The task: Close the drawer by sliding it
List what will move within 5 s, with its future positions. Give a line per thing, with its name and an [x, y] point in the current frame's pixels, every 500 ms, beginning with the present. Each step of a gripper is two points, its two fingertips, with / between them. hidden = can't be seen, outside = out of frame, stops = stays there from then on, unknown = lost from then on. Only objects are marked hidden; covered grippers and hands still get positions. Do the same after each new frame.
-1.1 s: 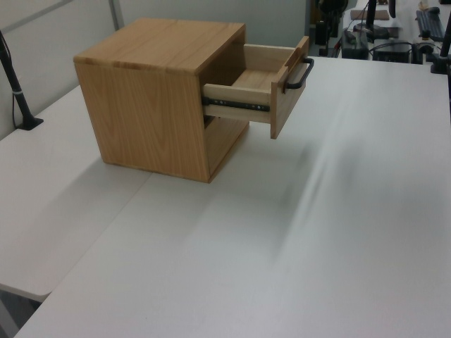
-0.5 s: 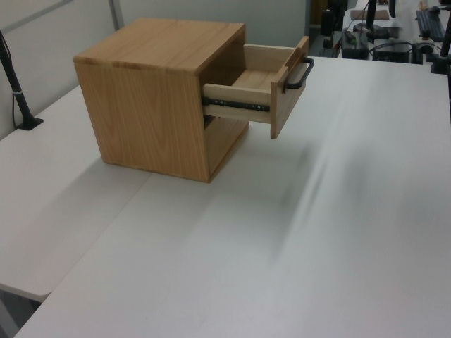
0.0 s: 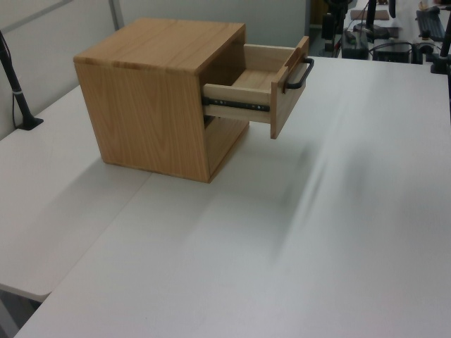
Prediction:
wooden drawer with black handle: [261, 86] [261, 86] [261, 86] [261, 86] [256, 85] [238, 83] [213, 80] [200, 78] [196, 77] stops
gripper: [339, 35]/[330, 51] [344, 47]/[340, 62] [340, 60]/[338, 67] [339, 66]/[339, 66] [320, 85]/[320, 86] [285, 92]/[285, 92] [254, 87]/[254, 88] [237, 83]/[237, 83] [234, 83]/[234, 83] [279, 77]/[278, 78] [322, 59]/[316, 69]

